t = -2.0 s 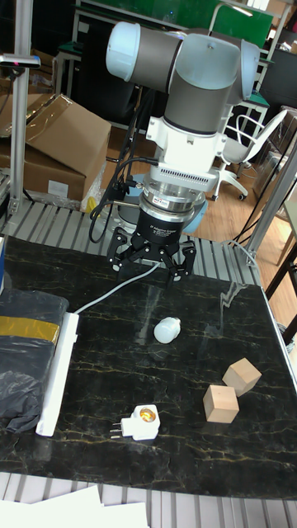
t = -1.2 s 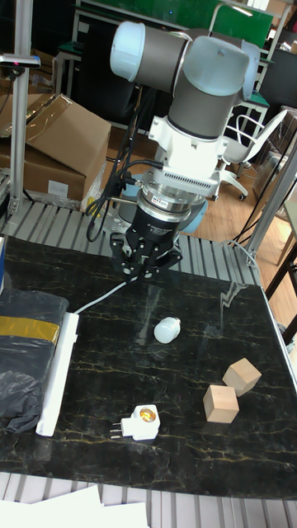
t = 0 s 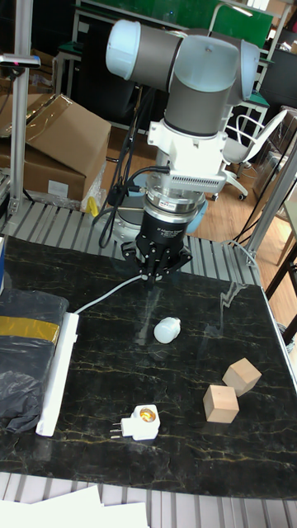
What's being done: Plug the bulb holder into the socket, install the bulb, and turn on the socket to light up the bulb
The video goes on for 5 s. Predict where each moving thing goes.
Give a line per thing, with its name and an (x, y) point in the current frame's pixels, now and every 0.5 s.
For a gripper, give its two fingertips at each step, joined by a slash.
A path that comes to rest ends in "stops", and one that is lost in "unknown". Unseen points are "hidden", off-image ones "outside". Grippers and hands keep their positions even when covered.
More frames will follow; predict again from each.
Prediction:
black two-finger gripper: (148, 290)/(151, 290) (145, 291)/(149, 291) (144, 292)/(147, 292) (146, 296)/(149, 296) (146, 295)/(153, 294) (147, 294)/(156, 292) (147, 295)/(157, 294) (145, 306)/(150, 305) (141, 319)/(146, 316) (138, 330)/(143, 326) (141, 356)/(146, 347)

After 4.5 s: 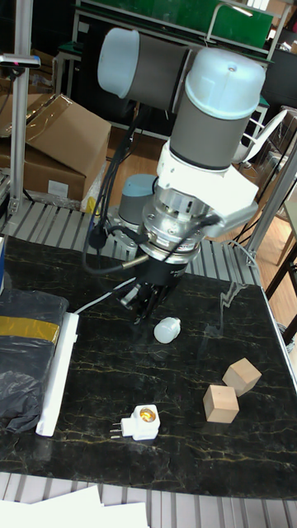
black two-finger gripper: (138, 330)/(143, 326) (141, 356)/(146, 347) (144, 383)/(149, 367) (144, 394)/(148, 374) (144, 402)/(145, 378) (146, 417)/(147, 390) (148, 431)/(149, 403) (151, 441)/(151, 411) (151, 443)/(151, 413) (150, 442)/(150, 411) (149, 441)/(150, 411)

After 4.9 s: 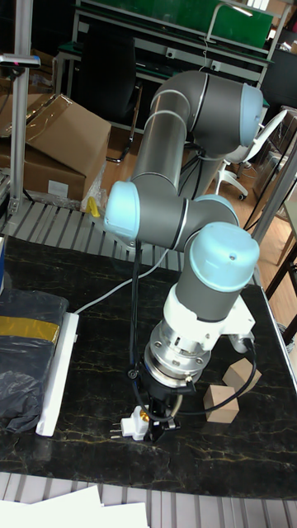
white plug-in bulb holder: (141, 423) (141, 423) (141, 424) (141, 425) (141, 426) (142, 427) (141, 424) (134, 412) (127, 399) (121, 390) (117, 385)
black two-finger gripper: (149, 441)/(149, 410) (150, 443)/(150, 412) (151, 445)/(151, 414) (151, 445)/(151, 415) (149, 443)/(149, 416) (150, 443)/(150, 417) (148, 440)/(148, 415) (140, 427)/(141, 403) (131, 415)/(133, 391) (125, 405)/(127, 381) (121, 400)/(124, 376)

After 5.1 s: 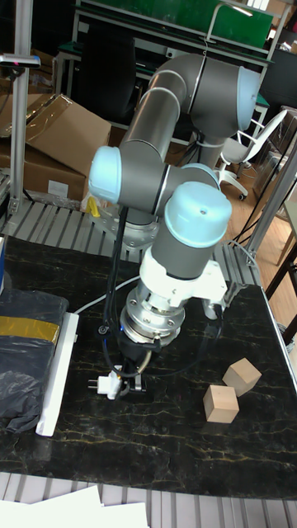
white plug-in bulb holder: (116, 384) (111, 378) (105, 372) (100, 370) (96, 369) (94, 368) (95, 367) (96, 365) (97, 366) (97, 367) (95, 368)
black two-finger gripper: (120, 399)/(123, 375) (115, 393)/(118, 370) (110, 387)/(113, 364) (105, 384)/(108, 362) (100, 384)/(103, 361) (98, 383)/(101, 360) (99, 381)/(102, 359) (100, 380)/(103, 357) (101, 380)/(104, 358) (101, 382)/(104, 360) (99, 382)/(102, 360)

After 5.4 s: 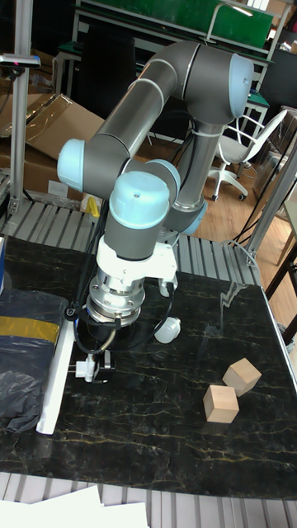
black two-finger gripper: (97, 383)/(100, 361) (98, 384)/(100, 362) (98, 385)/(100, 363) (98, 386)/(100, 363) (98, 387)/(101, 364) (98, 387)/(100, 364) (97, 386)/(100, 363) (96, 385)/(99, 362) (95, 386)/(97, 363) (93, 386)/(96, 364) (92, 387)/(95, 364)

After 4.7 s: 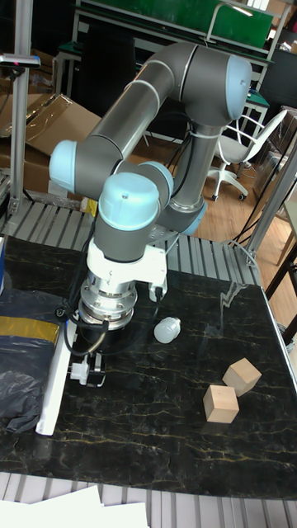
white plug-in bulb holder: (89, 371) (89, 371) (88, 371) (88, 371) (87, 372) (86, 372) (86, 373) (85, 373) stops
black two-finger gripper: (92, 386)/(95, 364) (91, 387)/(94, 364) (91, 387)/(94, 364) (91, 387)/(93, 364) (90, 387)/(93, 364) (90, 388)/(92, 365) (89, 388)/(92, 366) (88, 388)/(91, 366) (87, 387)/(90, 365) stops

